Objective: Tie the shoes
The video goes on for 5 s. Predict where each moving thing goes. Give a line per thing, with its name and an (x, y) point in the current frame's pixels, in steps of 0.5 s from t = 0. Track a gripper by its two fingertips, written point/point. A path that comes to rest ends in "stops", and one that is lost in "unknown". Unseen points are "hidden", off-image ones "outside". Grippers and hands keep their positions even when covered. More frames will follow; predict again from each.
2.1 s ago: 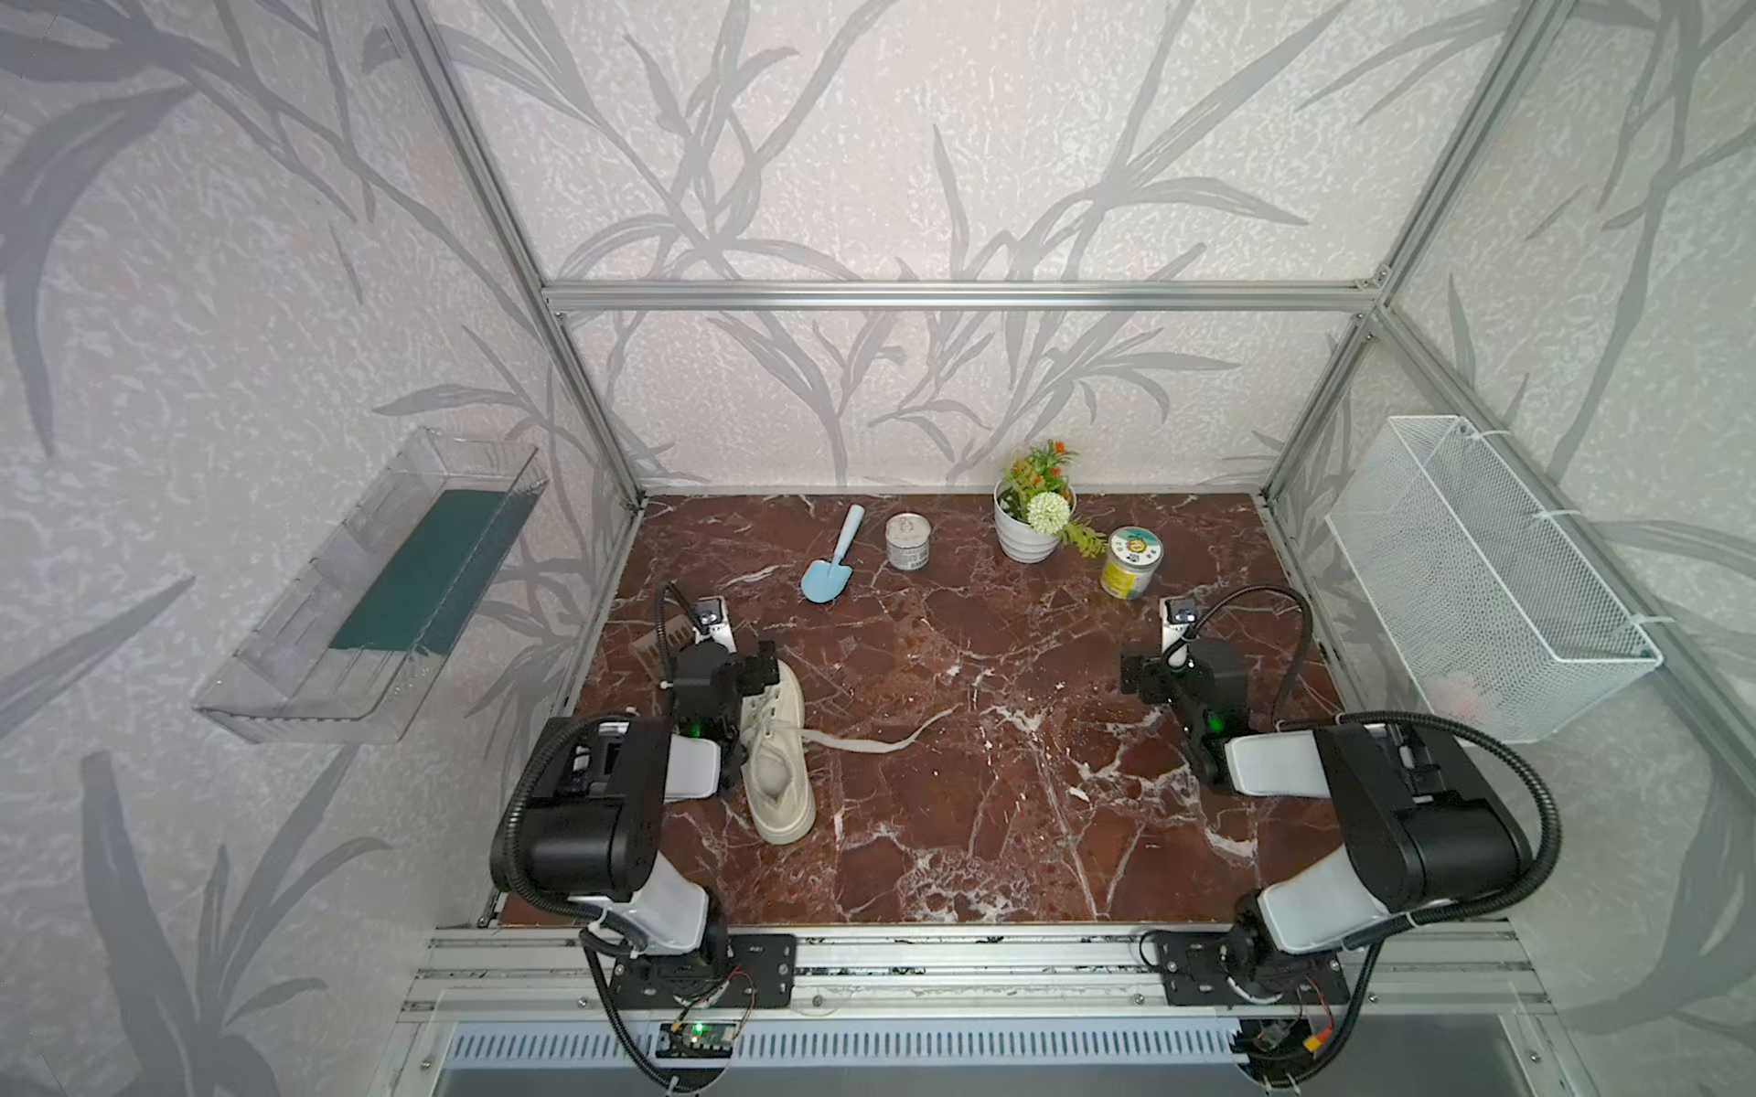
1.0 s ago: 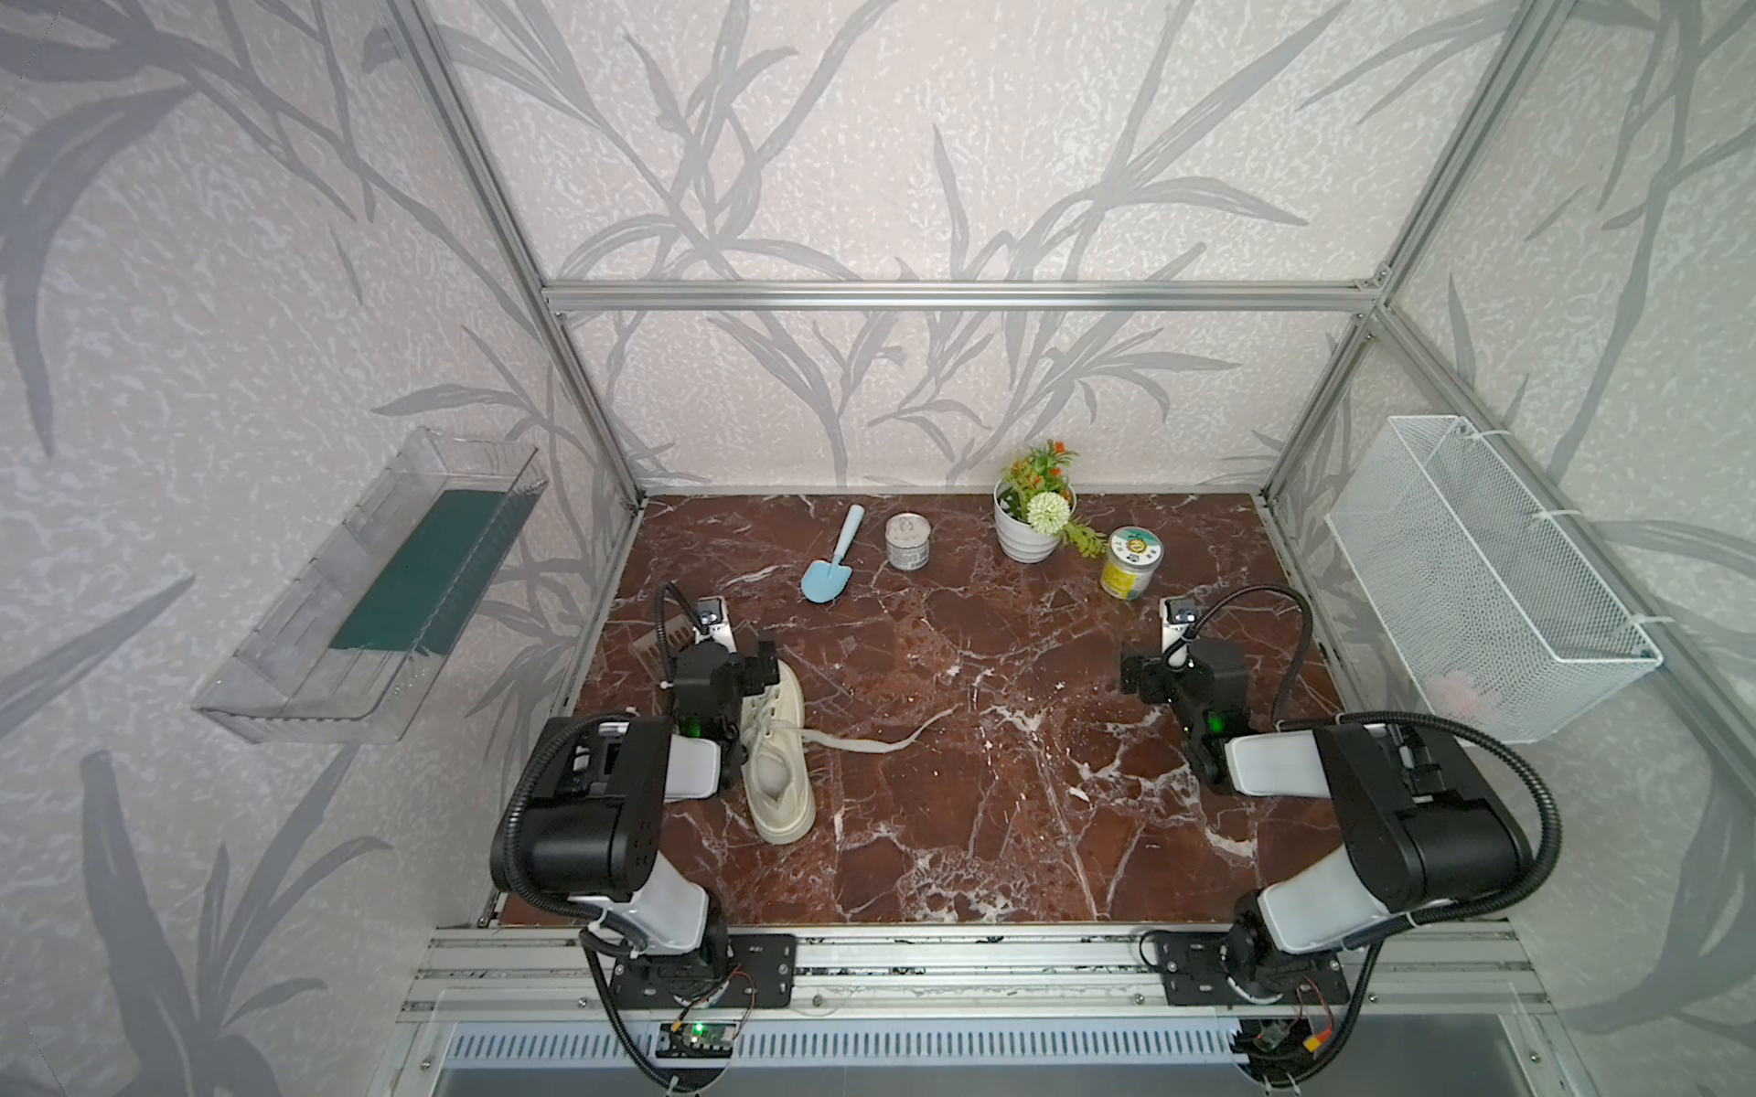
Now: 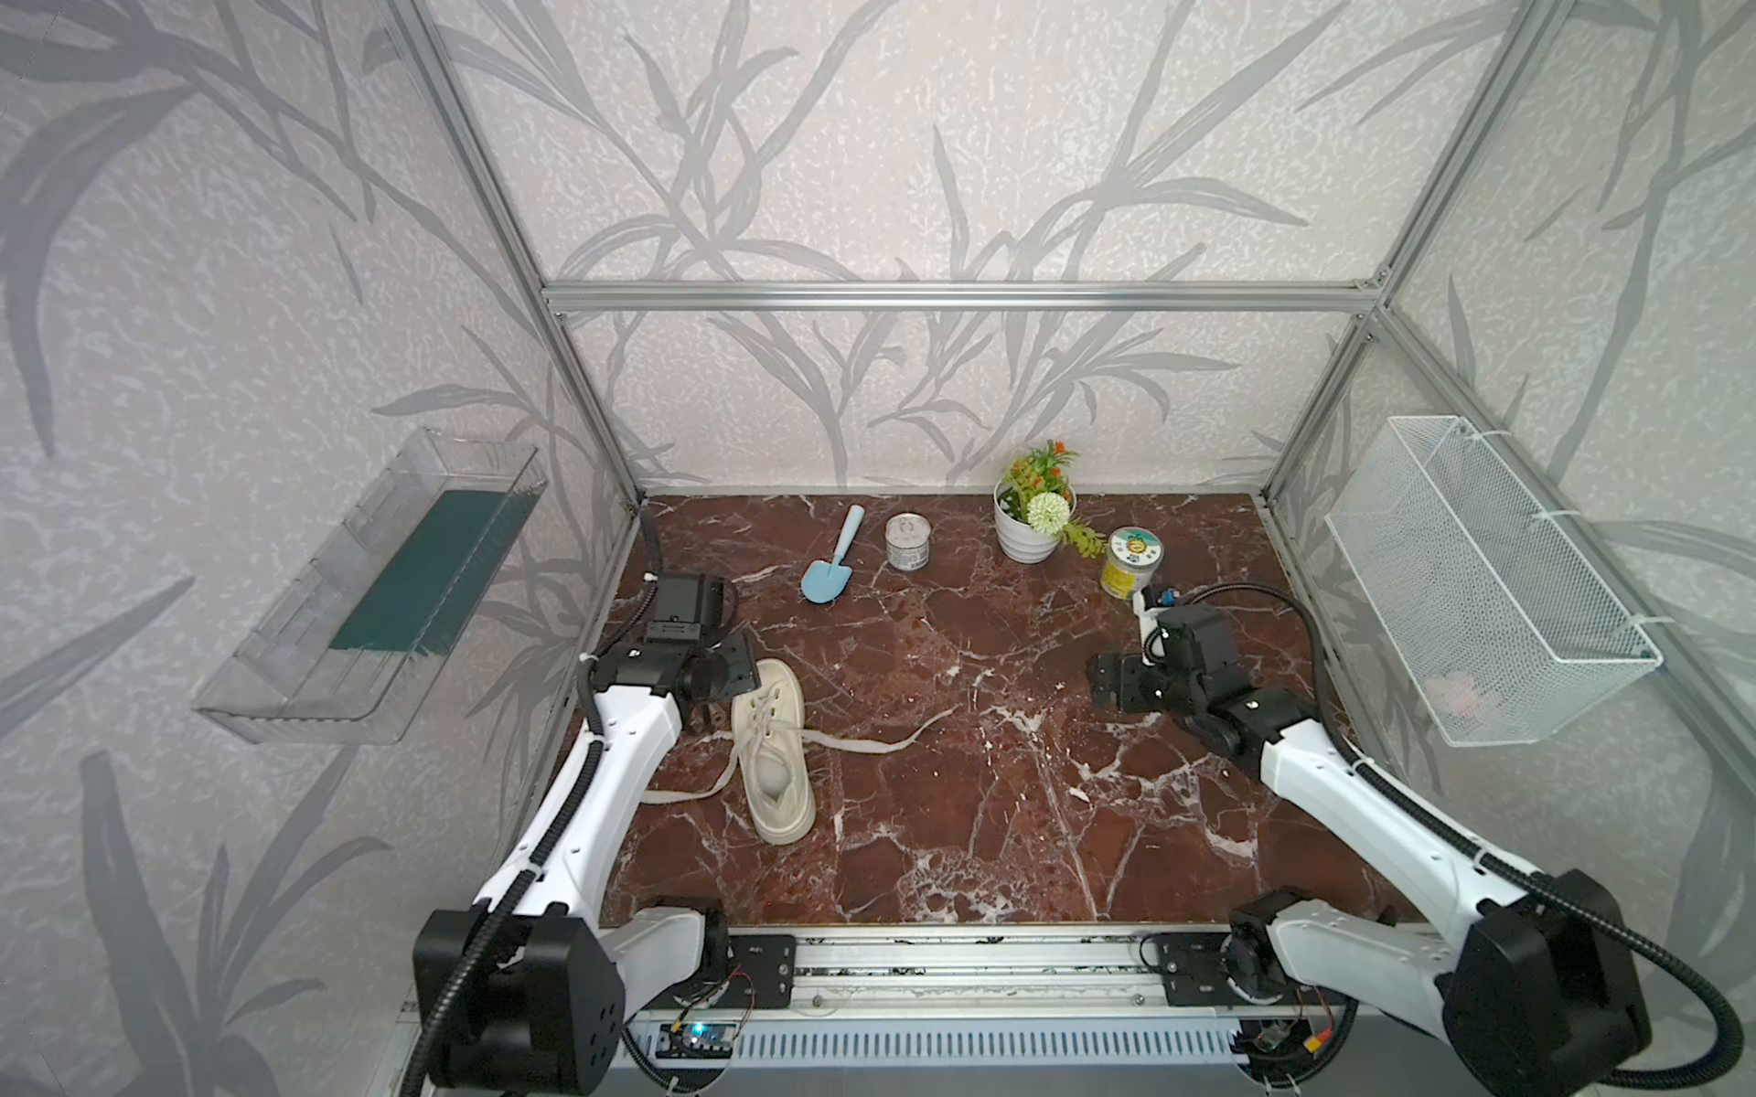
cream lace-up sneaker: (774, 749) (774, 749) (774, 749) (780, 747) (854, 731) (921, 715) (939, 705) stops
robot's left gripper: (703, 672)/(748, 658) (738, 755)/(764, 743) (749, 768)/(764, 760) (770, 767)/(770, 767) (834, 732)/(834, 732) (915, 728)/(915, 728) (931, 718)/(931, 718) (928, 717)/(944, 715) (882, 698)/(905, 692) (818, 714)/(839, 705) (812, 728)/(831, 719)
robot's right gripper: (1091, 664)/(1158, 663) (1067, 685)/(1131, 686) (1062, 687)/(1125, 687) (1066, 689)/(1130, 689) (1070, 685)/(1135, 685) (1075, 681)/(1140, 681) (1075, 684)/(1140, 688) (1065, 697)/(1128, 703) (1047, 722)/(1092, 727) (1014, 745)/(1043, 752) (1003, 748)/(1019, 752)

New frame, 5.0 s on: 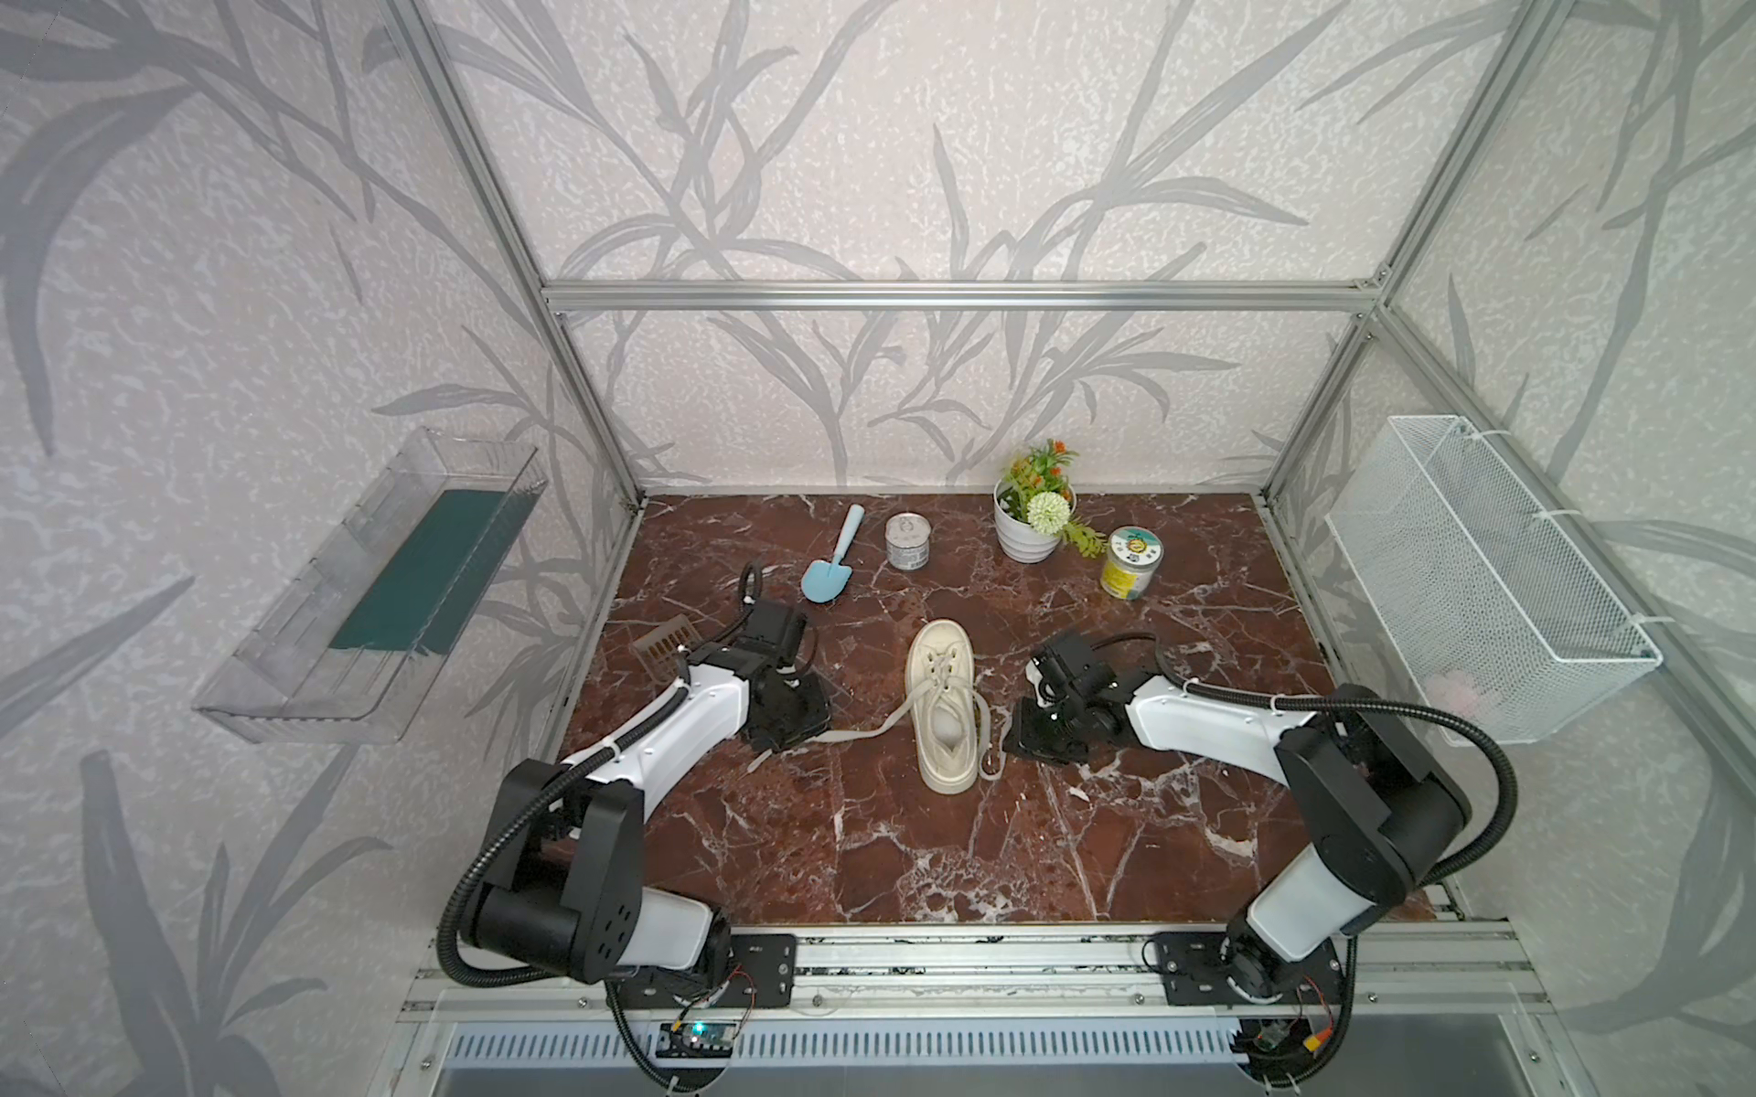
robot's left gripper: (812, 728)/(831, 719) (810, 728)/(829, 719) (812, 728)/(830, 719) (812, 727)/(831, 718) (807, 731)/(826, 721) (803, 740)/(822, 731) (797, 742)/(817, 731) (798, 742)/(817, 725) (784, 734)/(795, 705) (779, 741)/(785, 710) (783, 747)/(787, 718)
robot's right gripper: (1003, 747)/(1019, 751) (1006, 744)/(1009, 745) (1033, 682)/(1035, 682) (963, 605)/(965, 604) (868, 626)/(870, 626) (844, 650)/(845, 650) (835, 660)/(844, 659) (850, 653)/(871, 651) (911, 603)/(933, 603) (939, 595)/(961, 596) (949, 593)/(972, 594)

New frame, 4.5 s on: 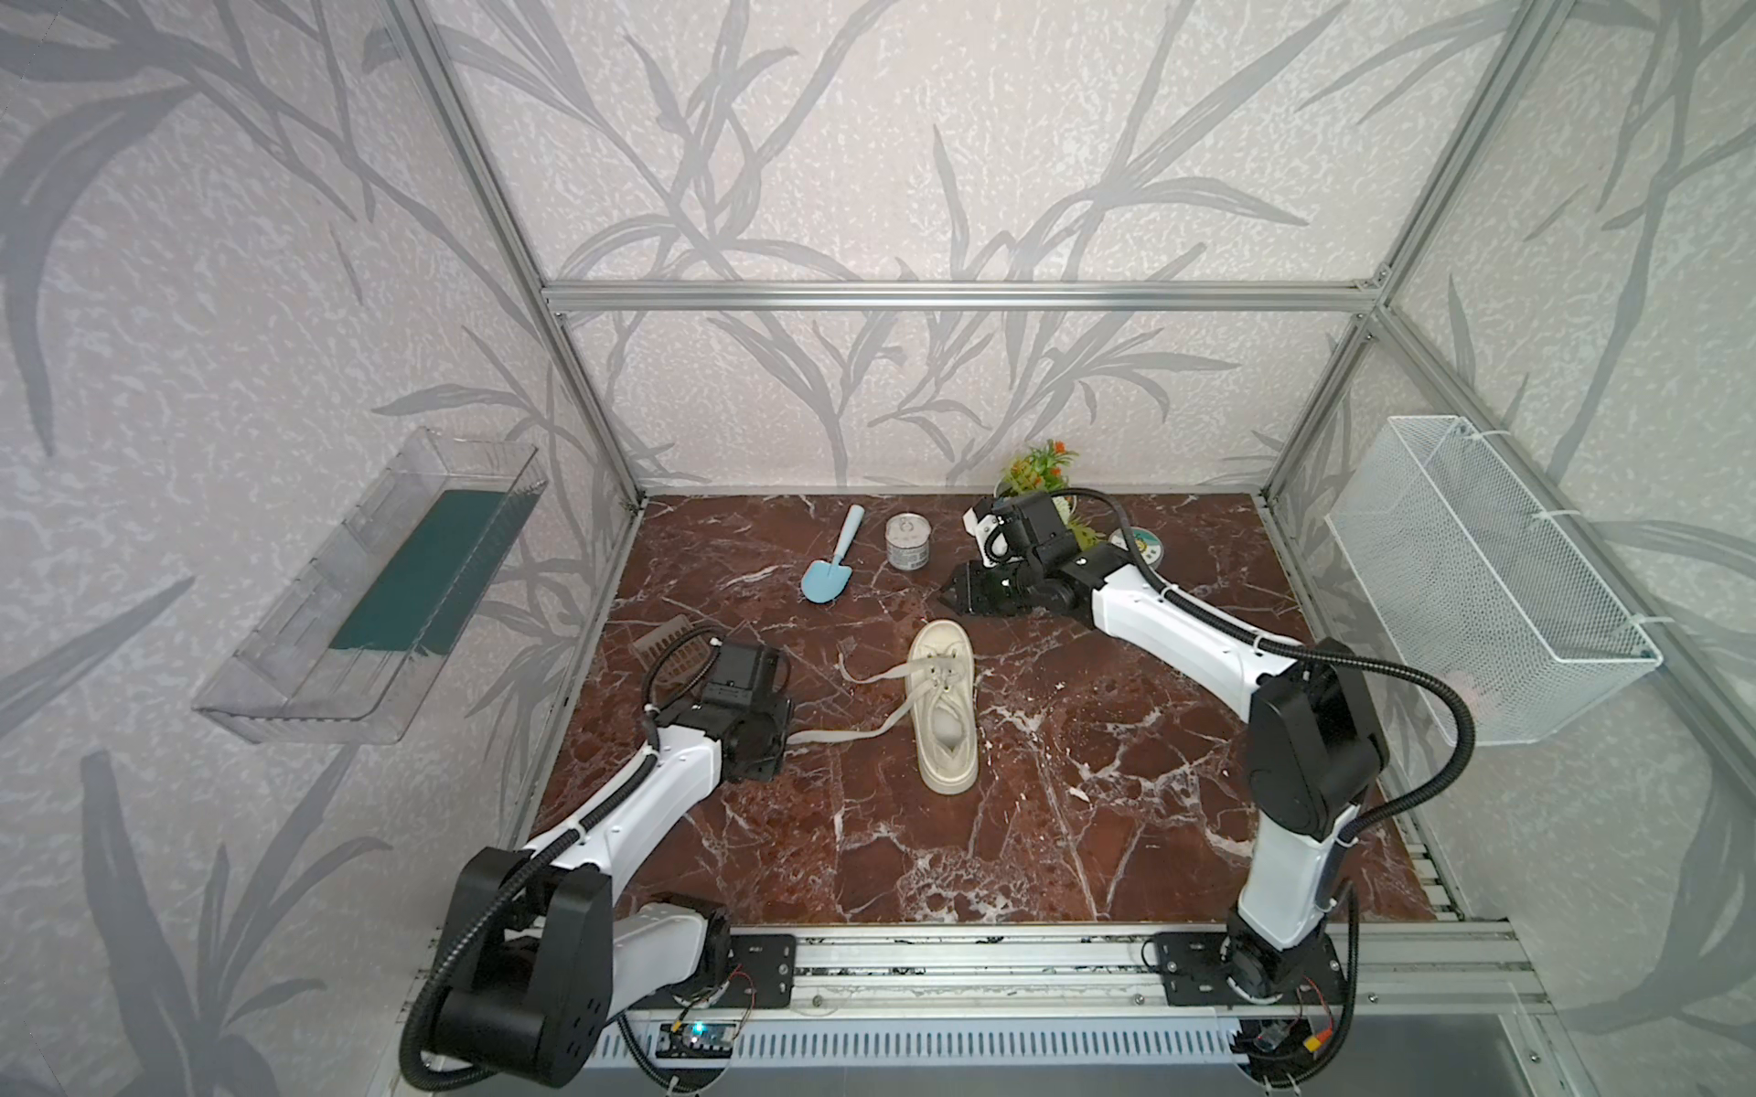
robot's left gripper: (779, 742)/(785, 711) (783, 746)/(788, 720) (788, 738)/(788, 732) (779, 679)/(779, 679) (913, 571)/(913, 571) (1028, 612)/(1028, 612) (1071, 673)/(1071, 673) (1069, 689)/(1094, 705) (1043, 664)/(1069, 679) (932, 628)/(959, 632) (847, 651)/(874, 649)
robot's right gripper: (939, 594)/(961, 595) (950, 592)/(972, 594) (960, 594)/(982, 595) (990, 601)/(1012, 603) (1059, 617)/(1082, 621) (1133, 613)/(1157, 622) (1142, 615)/(1167, 624) (1143, 617)/(1169, 627) (1143, 623)/(1171, 633) (1067, 667)/(1096, 671) (1008, 672)/(1047, 669)

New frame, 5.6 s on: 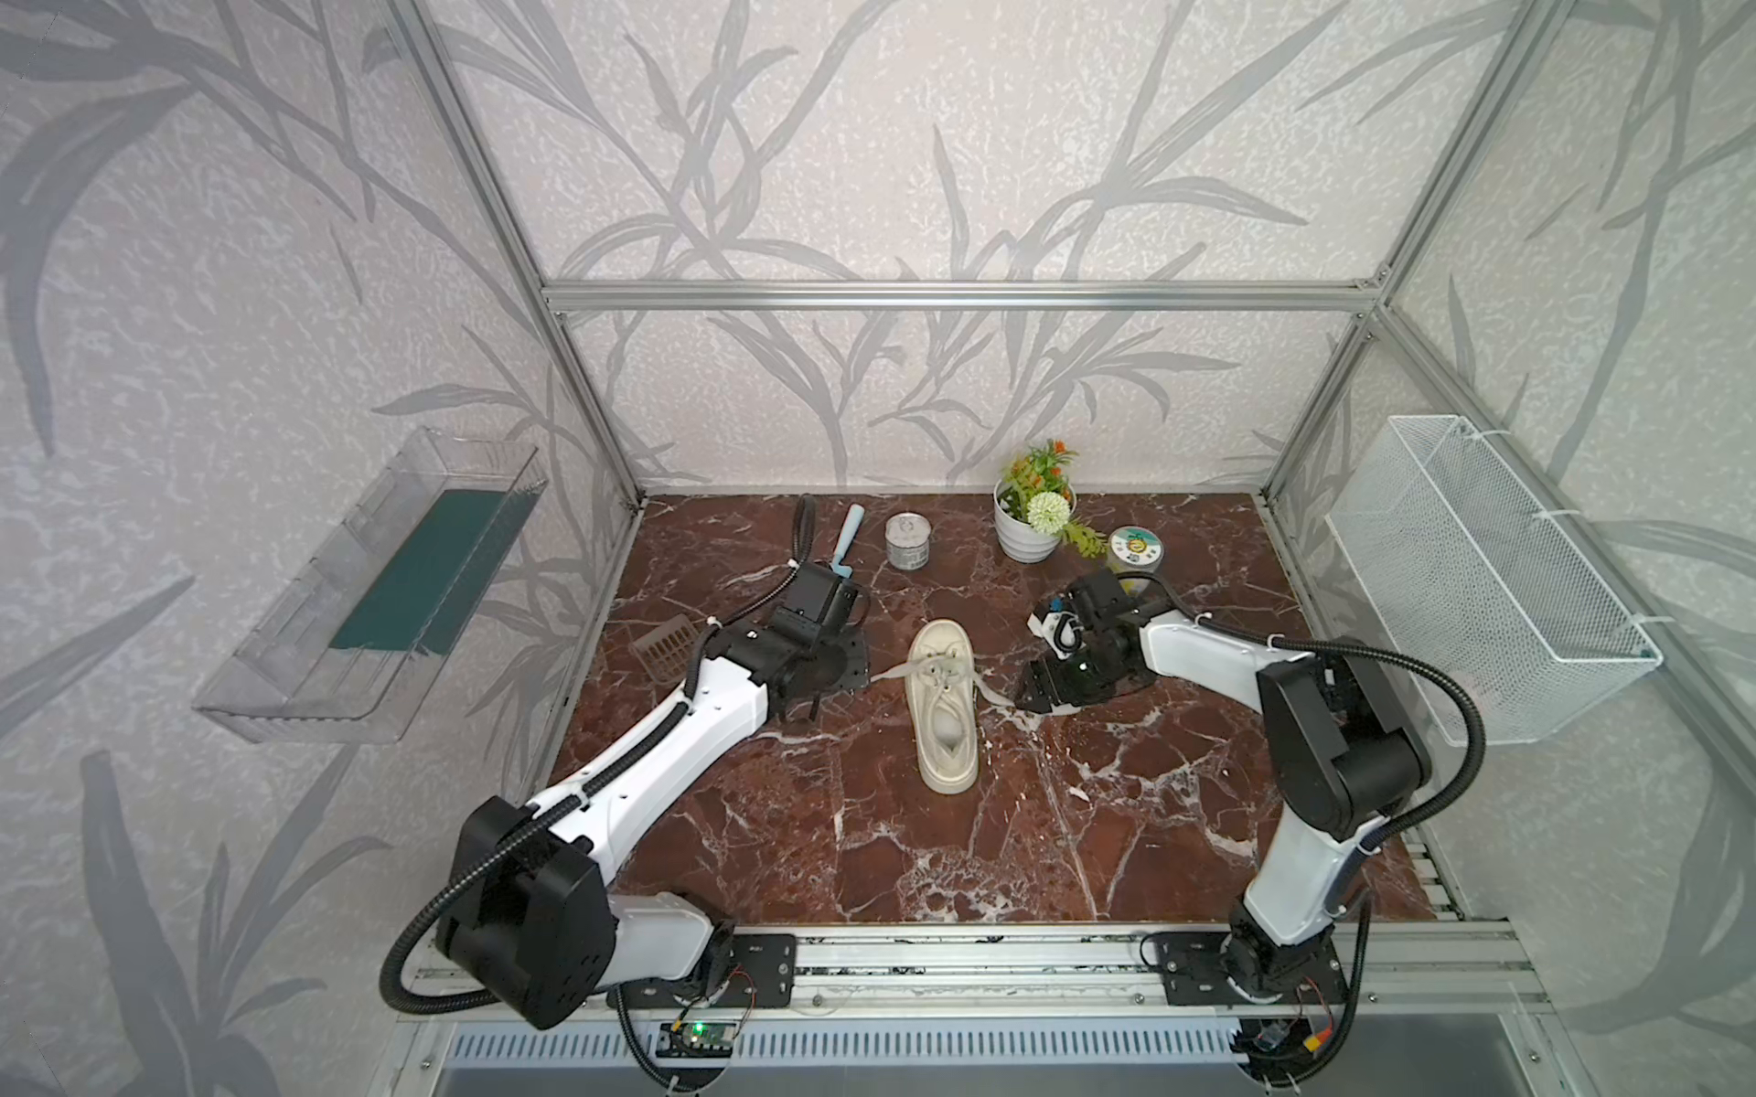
robot's left gripper: (838, 661)/(865, 658) (852, 663)/(878, 660) (855, 665)/(881, 662) (864, 670)/(889, 666) (895, 681)/(914, 679) (923, 682)/(940, 679) (930, 679)/(947, 676) (931, 682)/(947, 680) (937, 684)/(952, 682) stops
robot's right gripper: (1016, 705)/(1057, 699) (1030, 752)/(1070, 740) (1055, 760)/(1074, 752) (1045, 741)/(1048, 741) (1005, 688)/(1006, 688) (981, 662)/(982, 663) (970, 643)/(971, 644) (957, 643)/(958, 645) (960, 660)/(960, 661) stops

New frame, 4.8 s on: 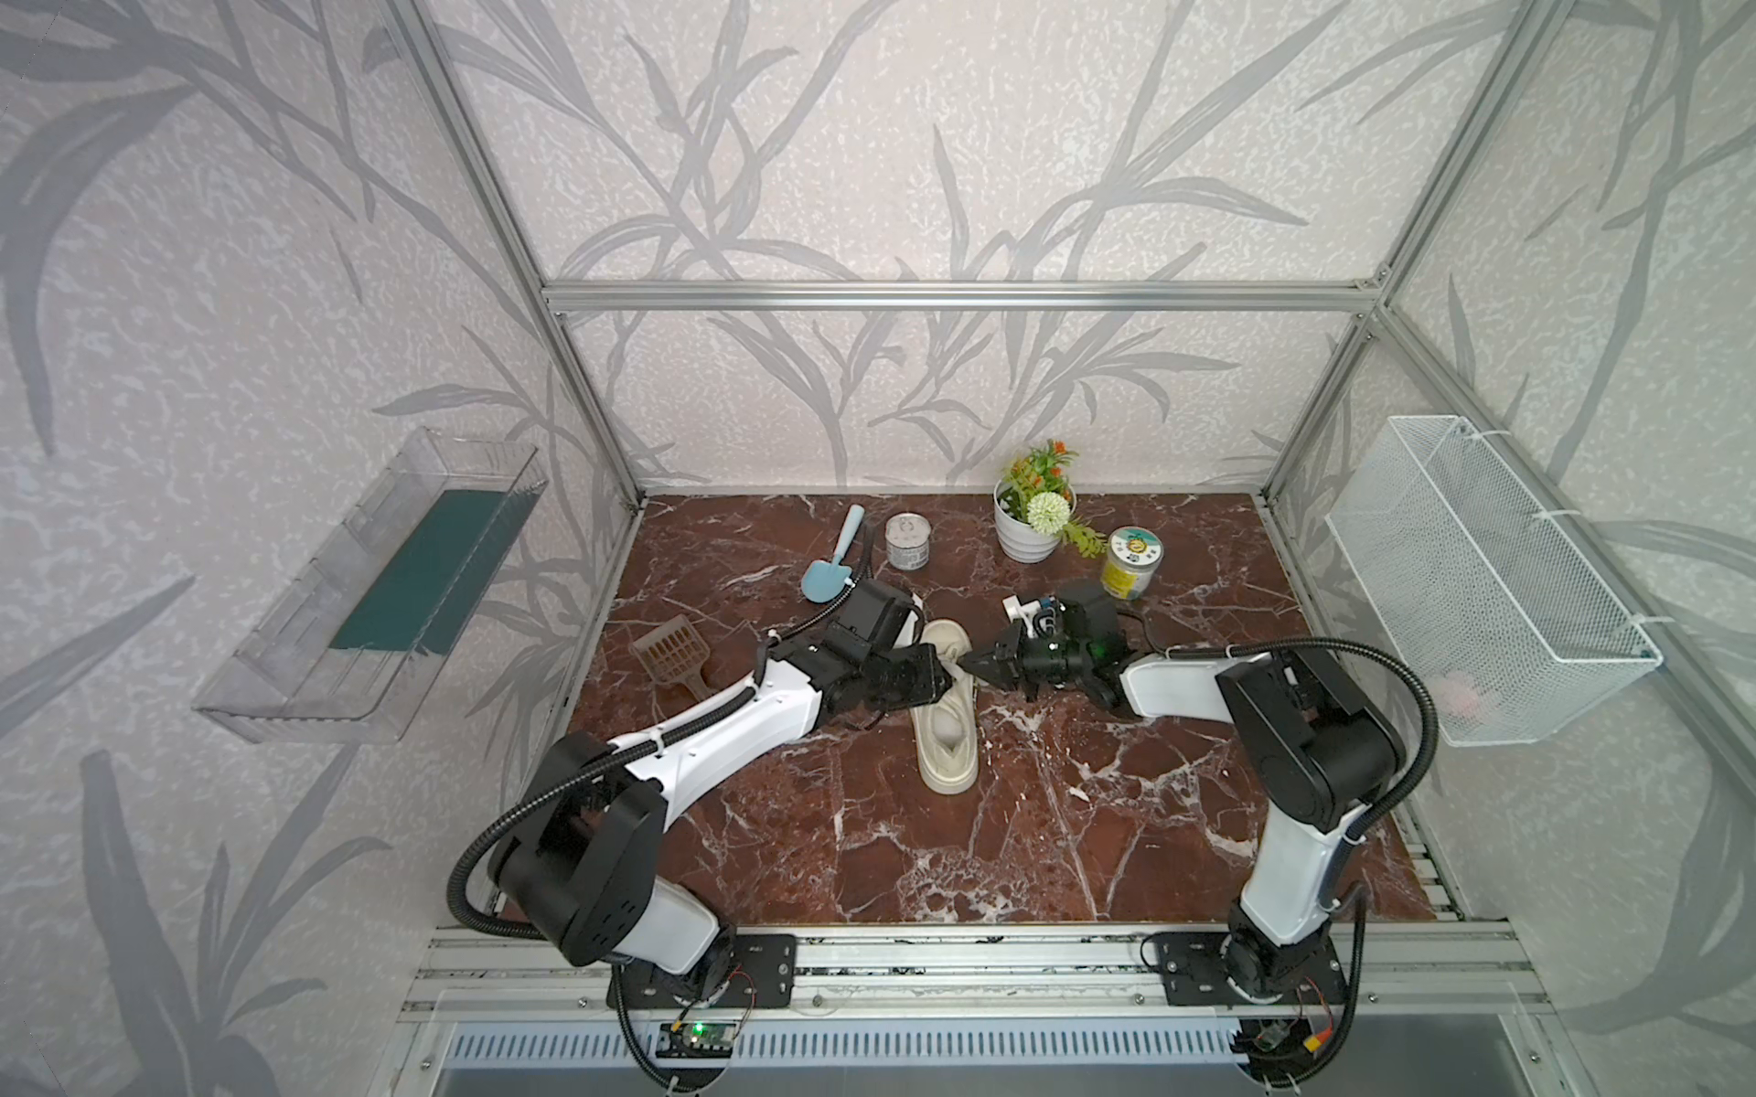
robot's left gripper: (944, 687)/(957, 686) (948, 690)/(958, 689) (953, 692)/(959, 691) (957, 691)/(957, 691) (952, 699)/(952, 699) (944, 682)/(944, 682) (959, 622)/(959, 622) (960, 613)/(960, 613) (957, 612)/(957, 612) (907, 634)/(921, 629) (883, 679)/(894, 668)
robot's right gripper: (957, 662)/(958, 664) (953, 666)/(953, 667) (951, 664)/(952, 666) (950, 666)/(951, 669) (950, 657)/(957, 674) (975, 653)/(985, 671) (989, 649)/(1007, 642) (948, 641)/(962, 627) (942, 627)/(945, 625) stops

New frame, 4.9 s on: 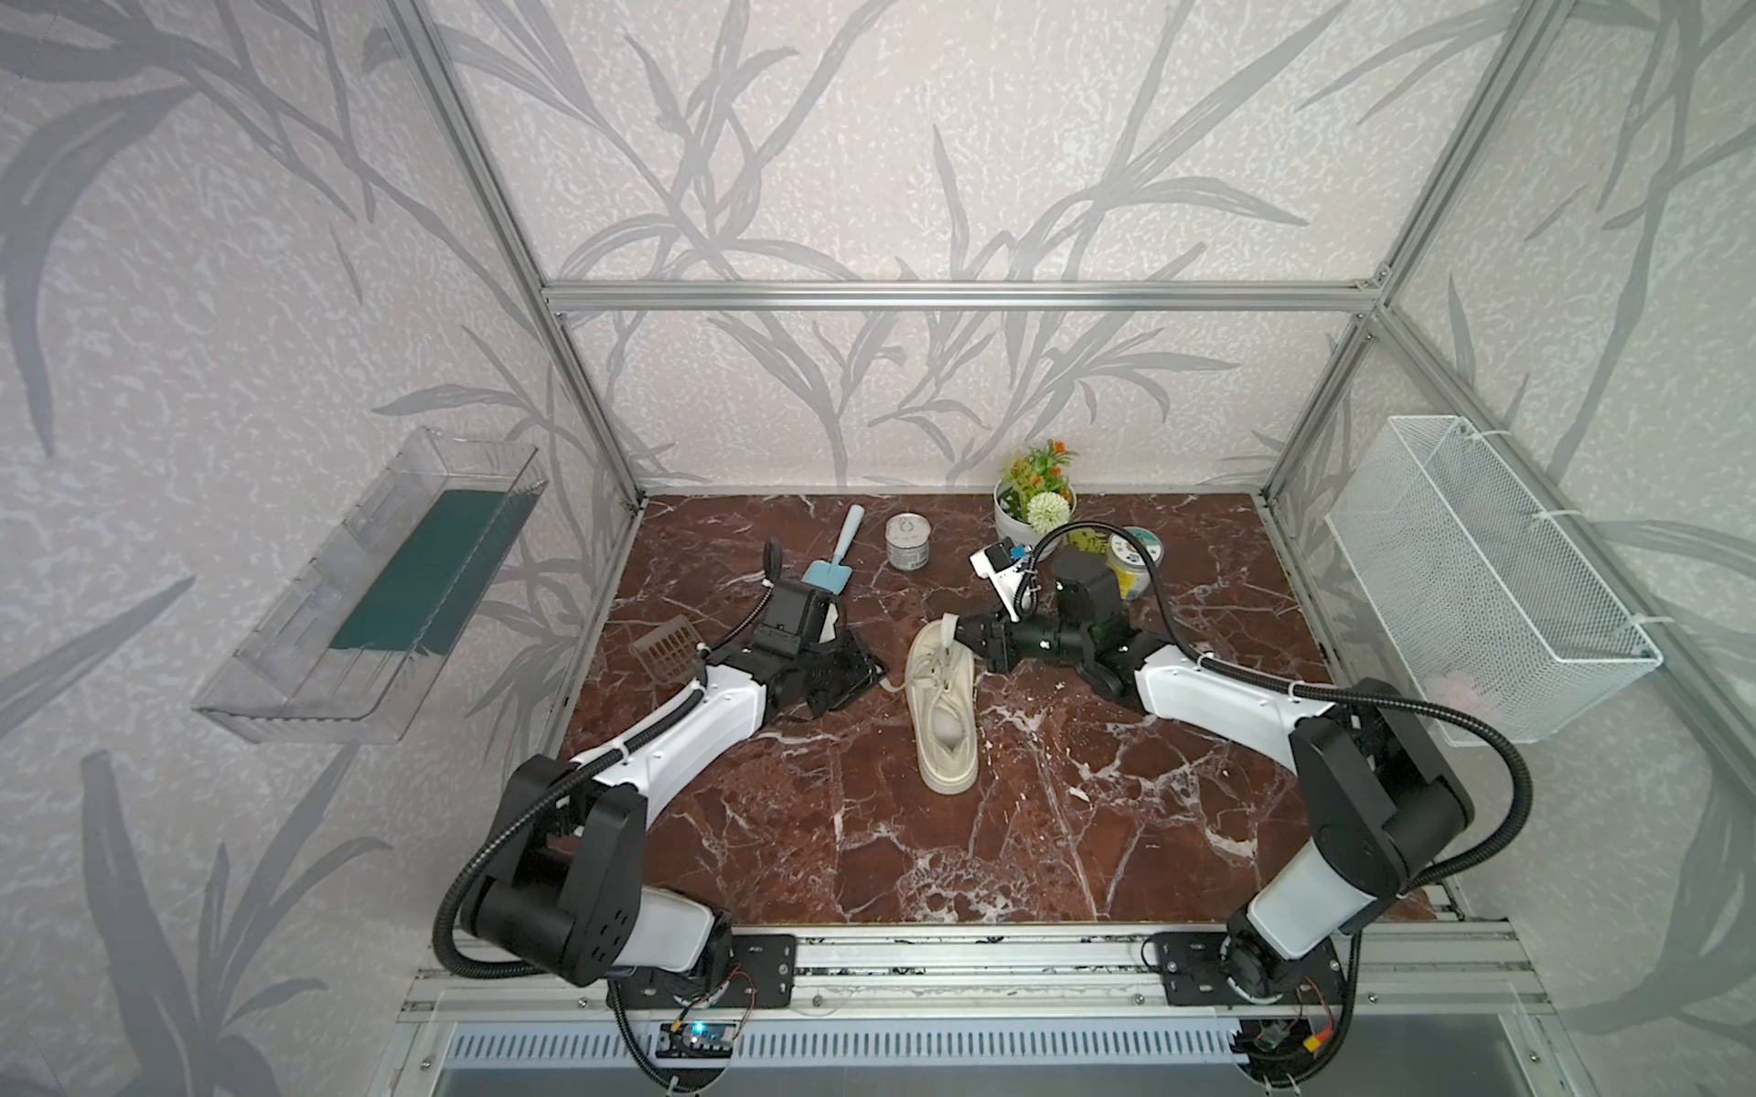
robot's left gripper: (880, 677)/(891, 668) (891, 686)/(902, 665) (897, 685)/(905, 661) (897, 690)/(904, 667) (899, 700)/(906, 677) (892, 711)/(899, 686) (905, 705)/(909, 683) (913, 688)/(913, 685) (909, 677)/(909, 677) (889, 672)/(889, 672) (875, 654)/(875, 654)
robot's right gripper: (944, 628)/(945, 627) (945, 629)/(946, 628) (945, 629)/(946, 628) (947, 627)/(948, 627) (947, 627)/(948, 627) (948, 631)/(949, 630) (948, 633)/(949, 632) (948, 633)/(949, 632) (957, 637)/(958, 636) (990, 644)/(991, 643) (1031, 652)/(1032, 651)

